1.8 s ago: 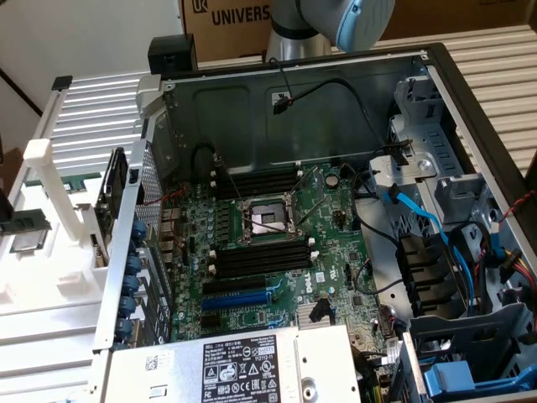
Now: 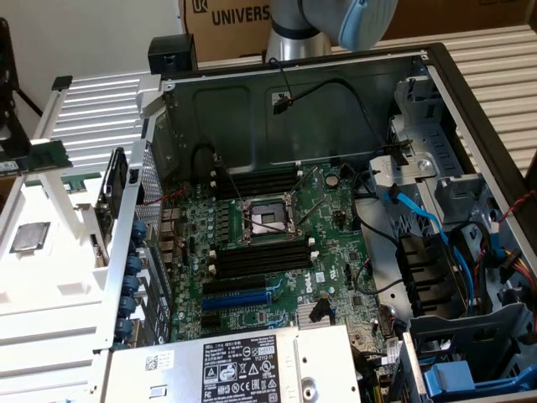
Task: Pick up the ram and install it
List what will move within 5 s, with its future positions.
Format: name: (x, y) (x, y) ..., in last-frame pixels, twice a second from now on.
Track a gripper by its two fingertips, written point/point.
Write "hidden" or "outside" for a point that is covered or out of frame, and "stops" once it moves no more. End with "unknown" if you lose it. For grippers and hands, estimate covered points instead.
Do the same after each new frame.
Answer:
green RAM stick: (10, 162) (33, 135) (55, 107) (79, 99) (104, 96) (129, 94) (163, 97) (196, 101) (217, 106) (235, 111) (245, 119)
black robot gripper: (18, 159)/(19, 154) (40, 130)/(41, 125) (63, 101)/(64, 96) (89, 92)/(90, 88) (117, 89)/(118, 85) (142, 88)/(143, 83) (176, 90)/(177, 86) (210, 94)/(210, 90) (233, 100)/(233, 95) (250, 106)/(250, 101) (261, 113)/(261, 109)

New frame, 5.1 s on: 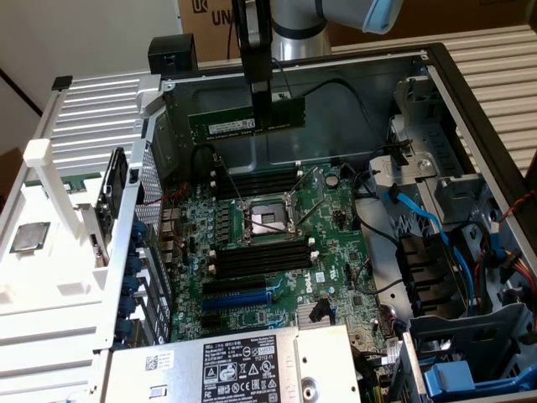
green RAM stick: (248, 120) (250, 128) (253, 137) (254, 144) (255, 151) (257, 157) (258, 164) (258, 171) (259, 178) (260, 185) (260, 188)
black robot gripper: (263, 115)/(263, 111) (265, 124)/(265, 120) (268, 133)/(268, 128) (269, 140)/(269, 136) (269, 147)/(269, 143) (270, 154)/(270, 150) (271, 161)/(271, 157) (272, 168)/(272, 164) (272, 175)/(272, 171) (273, 183)/(273, 178) (273, 186)/(273, 182)

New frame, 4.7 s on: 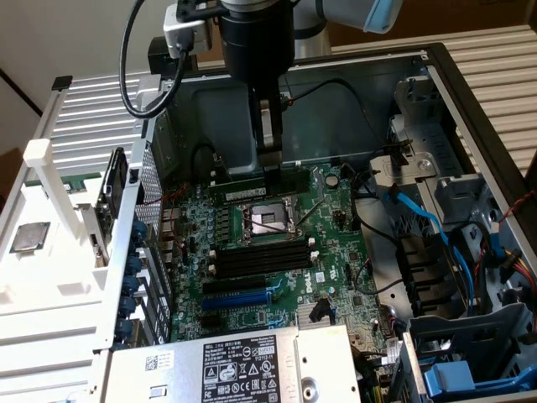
green RAM stick: (260, 188) (260, 188) (260, 189) (260, 189) (260, 192) (258, 196) (256, 198) (256, 198) (259, 204) (263, 212) (264, 222)
black robot gripper: (273, 186)/(273, 181) (273, 186)/(273, 182) (273, 186)/(273, 182) (273, 186)/(273, 182) (273, 190)/(273, 186) (271, 193)/(271, 189) (269, 195)/(269, 191) (269, 196)/(269, 191) (273, 201)/(273, 197) (277, 209)/(277, 205) (278, 219)/(278, 215)

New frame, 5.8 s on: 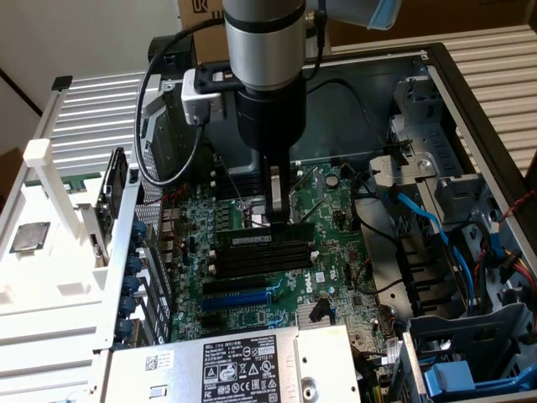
green RAM stick: (265, 237) (264, 241) (262, 244) (262, 245) (261, 247) stops
black robot gripper: (279, 234)/(279, 230) (276, 238)/(276, 234) (274, 242)/(274, 238) (273, 243)/(273, 239) (273, 244)/(273, 240) (274, 247)/(274, 243) stops

